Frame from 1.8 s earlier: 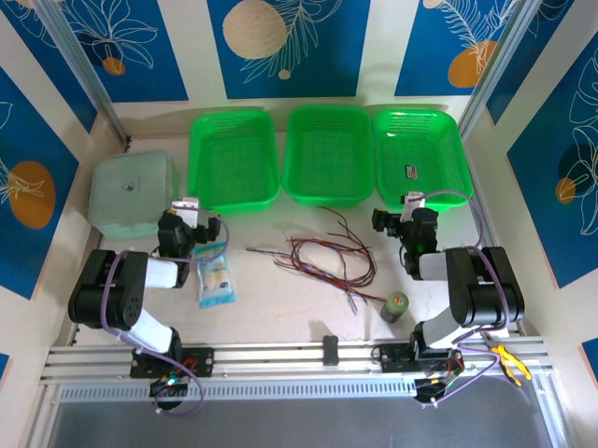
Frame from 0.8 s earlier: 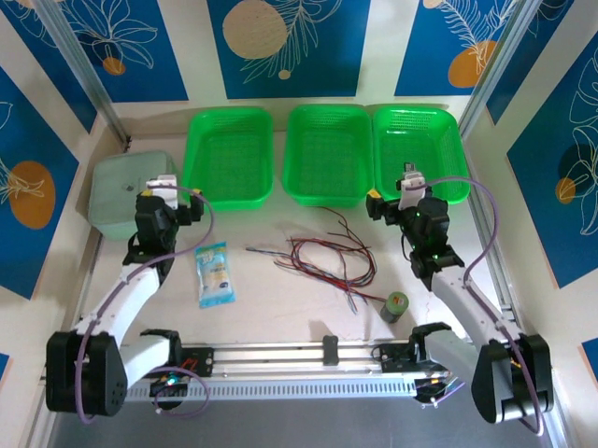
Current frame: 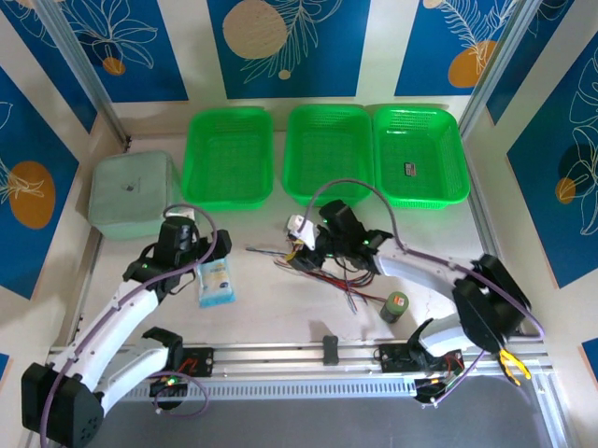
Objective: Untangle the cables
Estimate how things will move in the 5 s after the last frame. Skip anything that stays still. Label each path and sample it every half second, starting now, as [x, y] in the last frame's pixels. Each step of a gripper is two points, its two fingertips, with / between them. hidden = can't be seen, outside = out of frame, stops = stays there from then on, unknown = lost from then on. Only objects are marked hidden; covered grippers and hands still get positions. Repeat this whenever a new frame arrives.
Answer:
black cable: [313, 259] [313, 259] [313, 259] [313, 259] [313, 259] [313, 259] [313, 259] [315, 261] [318, 252] [321, 244] [323, 241]
thin blue cable: [318, 260] [318, 260] [318, 260] [318, 260] [318, 260] [318, 260] [318, 260] [319, 262] [322, 255] [324, 250] [325, 248]
robot's left gripper: [191, 245]/[223, 237] [197, 260]/[222, 246] [200, 260]/[220, 248] [205, 257]/[221, 247] [213, 232]/[229, 223] [212, 236]/[230, 228] [216, 236]/[234, 227] [211, 236]/[229, 228] [225, 193]/[239, 185] [264, 173]/[273, 169] [276, 169]/[281, 166]
robot's right gripper: [289, 257]/[295, 241] [260, 254]/[262, 246] [256, 260]/[257, 253] [257, 258]/[257, 258] [253, 242]/[258, 228] [259, 254]/[263, 244] [263, 253]/[264, 248] [265, 255]/[265, 255] [276, 214]/[277, 213] [292, 182]/[292, 182] [294, 179]/[294, 179]

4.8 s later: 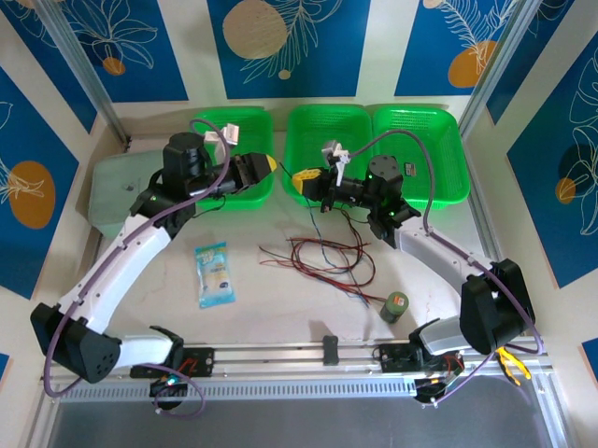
black cable: [323, 241] [322, 241] [321, 241] [320, 241] [319, 244] [317, 248] [316, 244] [315, 228] [313, 212] [321, 165] [327, 124]
thin blue cable: [325, 248] [324, 248] [323, 248] [323, 248] [321, 250] [320, 252] [318, 248] [317, 232] [315, 216] [335, 179] [352, 140]
robot's left gripper: [269, 169]/[276, 164] [278, 169]/[283, 166] [282, 165]/[283, 165] [281, 166]/[281, 165] [288, 167]/[289, 167] [307, 180]/[307, 180] [317, 185]/[317, 186] [317, 188]/[317, 188] [303, 146]/[303, 146] [269, 106]/[269, 107] [231, 94]/[232, 94]
robot's right gripper: [294, 178]/[294, 178] [293, 180]/[293, 180] [289, 185]/[292, 179] [294, 181]/[299, 171] [304, 155]/[309, 151] [310, 176]/[317, 175] [303, 193]/[308, 191] [293, 194]/[293, 194] [325, 151]/[326, 151] [359, 117]/[359, 117] [392, 81]/[393, 81]

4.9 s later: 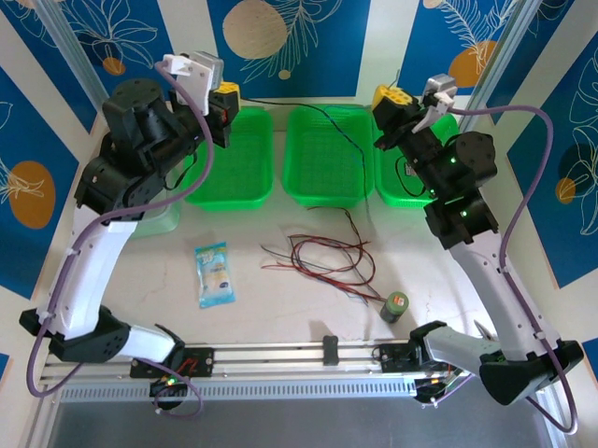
black cable: [329, 121] [312, 121] [289, 110] [267, 110] [245, 109] [195, 131] [137, 158] [106, 178] [157, 162] [118, 126] [113, 98]
thin blue cable: [354, 145] [351, 122] [364, 107] [385, 101] [406, 95] [429, 103] [454, 113] [464, 123] [412, 129] [342, 138] [341, 160]
robot's left gripper: [236, 88]/[237, 88] [207, 106]/[208, 106] [180, 103]/[181, 103] [116, 108]/[116, 108] [82, 114]/[83, 113] [52, 116]/[53, 116] [46, 117]/[47, 117] [71, 114]/[72, 113] [53, 76]/[53, 75] [14, 21]/[14, 20] outside
robot's right gripper: [381, 88]/[382, 88] [413, 70]/[413, 70] [462, 48]/[463, 48] [482, 44]/[482, 44] [505, 44]/[505, 44] [512, 44]/[512, 44] [522, 46]/[522, 46] [505, 50]/[506, 50] [410, 52]/[410, 52] [356, 67]/[356, 67] [327, 116]/[339, 118]

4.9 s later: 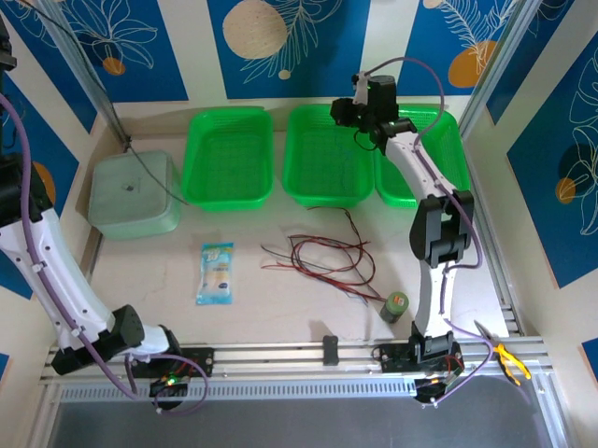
black cable: [105, 99] [148, 93] [186, 95] [203, 125] [221, 155] [229, 165] [234, 168] stops
thin blue cable: [341, 159] [341, 167] [340, 174] stops
robot's left gripper: outside outside outside [183, 8]/[184, 7] [217, 105]/[218, 105] [228, 161]/[241, 158] [221, 164]/[239, 159] [211, 166]/[231, 161] stops
robot's right gripper: [333, 107]/[336, 108] [322, 127]/[349, 133] [335, 127]/[364, 130] [336, 150]/[364, 154] [338, 151]/[365, 155] [327, 162]/[351, 164] [299, 186]/[314, 183] [277, 185]/[295, 177] [288, 187]/[307, 180] [301, 184]/[320, 178] [301, 187]/[322, 184]

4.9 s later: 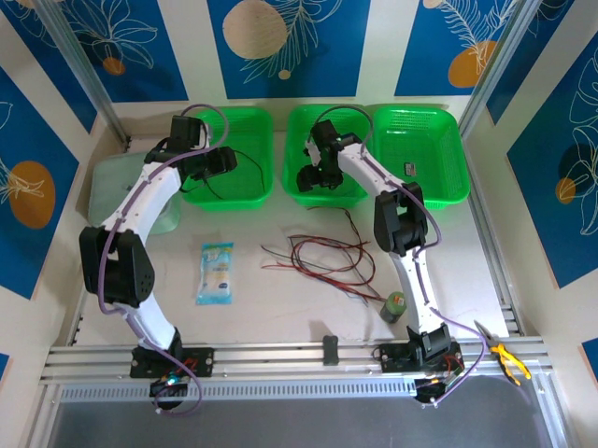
robot's left gripper: [213, 168]/[232, 163] [210, 163]/[231, 156] [235, 199]/[256, 195] [260, 222]/[281, 219] [292, 223]/[311, 225] [348, 239]/[361, 248] [360, 243]/[369, 249] [359, 244]/[368, 250] [364, 239]/[371, 244] [366, 243]/[367, 244] [366, 231]/[367, 231]
robot's right gripper: [305, 189]/[324, 185] [301, 157]/[325, 157] [343, 206]/[365, 209] [369, 235]/[381, 243] [375, 237]/[384, 244] [397, 230]/[404, 240] [397, 231]/[404, 241] [396, 231]/[402, 240] stops

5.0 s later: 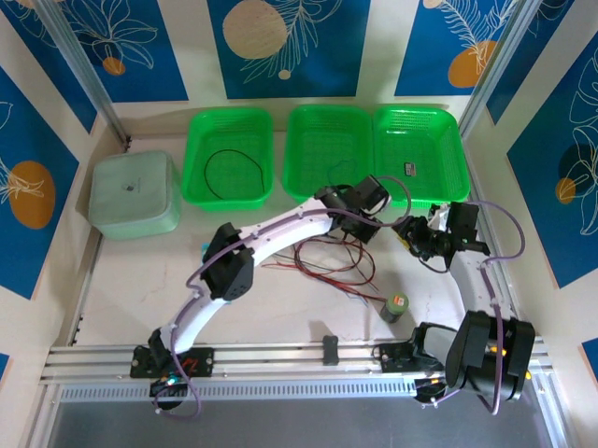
twisted red and black cable pair: [327, 256] [341, 248] [340, 230] [329, 209] [281, 186] [253, 208] [272, 239] [283, 240] [278, 232] [283, 230] [284, 227]
loose bundle of red, black and blue cables: [333, 259] [347, 260] stops
robot's left gripper: [367, 230]/[367, 231] [371, 188]/[372, 188] [361, 141]/[362, 141] [328, 103]/[329, 103] [272, 65]/[274, 65] [277, 114]/[278, 114] [286, 150]/[287, 150] [286, 140]/[287, 140] [287, 134]/[288, 134] stops
robot's right gripper: [393, 227]/[399, 237] [386, 208]/[397, 213] [377, 207]/[390, 208] [373, 207]/[386, 206] [362, 204]/[376, 200] [328, 176]/[340, 162] [320, 156]/[329, 141] [307, 141]/[312, 138] [291, 147]/[295, 145] [299, 139]/[302, 137] [289, 141]/[291, 140]

